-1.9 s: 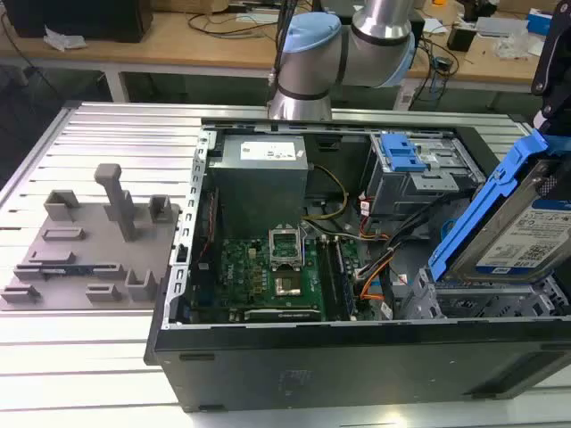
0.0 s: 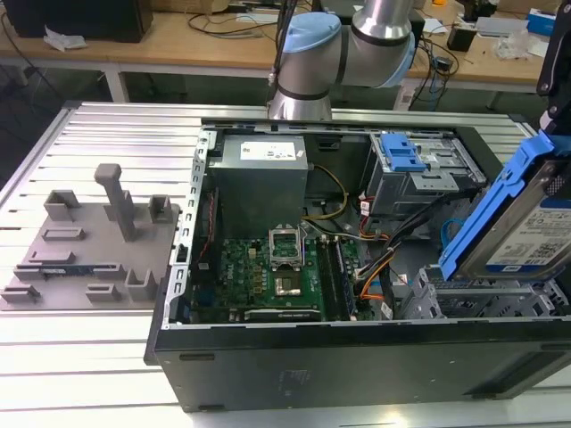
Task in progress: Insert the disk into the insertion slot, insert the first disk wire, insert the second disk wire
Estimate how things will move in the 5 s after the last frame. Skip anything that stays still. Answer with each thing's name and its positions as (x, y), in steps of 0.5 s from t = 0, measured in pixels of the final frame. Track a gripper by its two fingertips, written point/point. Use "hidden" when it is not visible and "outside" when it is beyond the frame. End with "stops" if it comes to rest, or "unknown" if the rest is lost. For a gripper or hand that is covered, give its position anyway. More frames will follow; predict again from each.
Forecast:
hard disk in blue caddy: (531, 214) (530, 211) (529, 208) (529, 206) (528, 204) (526, 208) (525, 211) (524, 214) (523, 215) (522, 217) (520, 220)
gripper: (541, 161)/(562, 186) (539, 153)/(559, 178) (539, 153)/(558, 178) (538, 153)/(557, 179) (532, 153)/(550, 178) (527, 159)/(545, 184) (528, 164)/(545, 189) (525, 168)/(542, 193) (525, 168)/(542, 193) (524, 171)/(541, 196) (523, 175)/(539, 200)

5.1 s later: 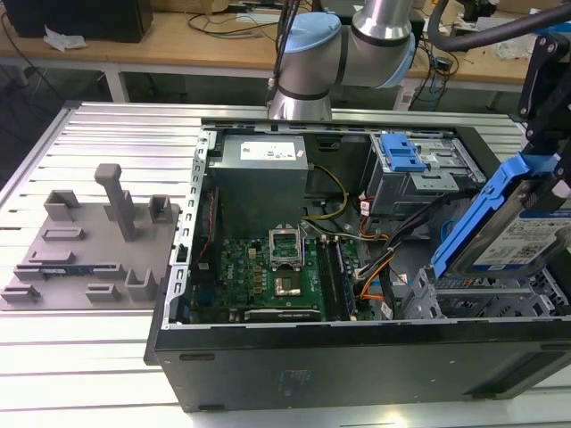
hard disk in blue caddy: (520, 221) (518, 226) (515, 231) (512, 235) (508, 240) (504, 244) (500, 250) (495, 255) (491, 258) (488, 261) (463, 292)
gripper: (522, 176)/(539, 201) (520, 182)/(537, 207) (518, 186)/(534, 211) (514, 193)/(529, 218) (509, 199)/(525, 224) (506, 205)/(520, 229) (501, 212)/(515, 237) (496, 224)/(509, 249) (493, 219)/(513, 256) (492, 218)/(513, 257) (490, 212)/(518, 261)

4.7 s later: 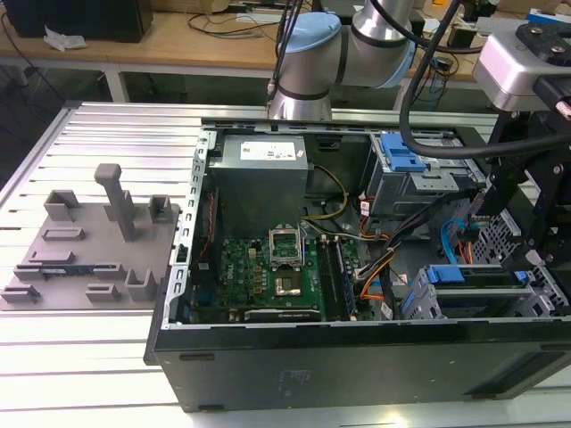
gripper: (491, 215)/(516, 259) (490, 212)/(518, 261) (491, 212)/(518, 261) (490, 212)/(518, 261) (490, 212)/(518, 261) (486, 205)/(512, 252) (482, 204)/(513, 245) (488, 208)/(518, 248) (484, 209)/(510, 248) (472, 190)/(495, 223) (484, 180)/(507, 211)

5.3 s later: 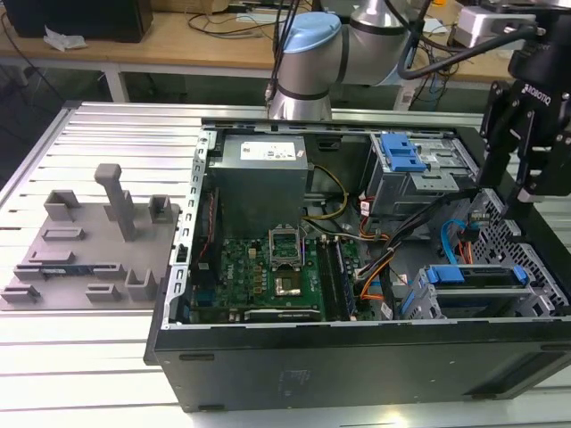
gripper: (492, 183)/(516, 213) (491, 187)/(511, 216) (485, 181)/(505, 207) (486, 179)/(507, 199) (486, 183)/(502, 196) (484, 189)/(499, 202) (484, 197)/(496, 207) (481, 202)/(493, 212) (480, 205)/(491, 215) stops

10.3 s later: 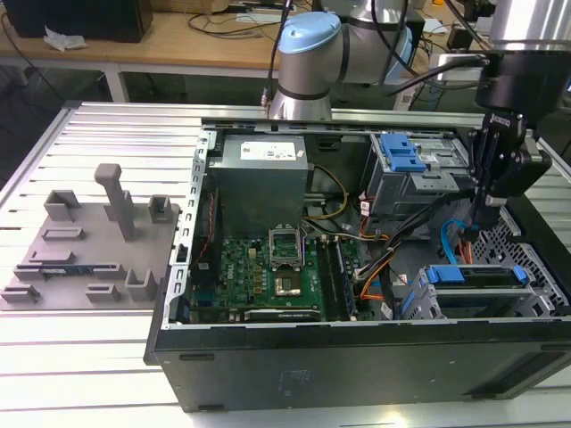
gripper: (486, 218)/(489, 220) (488, 221)/(491, 224) (487, 225)/(490, 228) (485, 225)/(487, 229) (488, 228)/(490, 232) (489, 229)/(492, 232) (487, 227)/(489, 231) (484, 222)/(486, 226) (487, 225)/(489, 229) stops

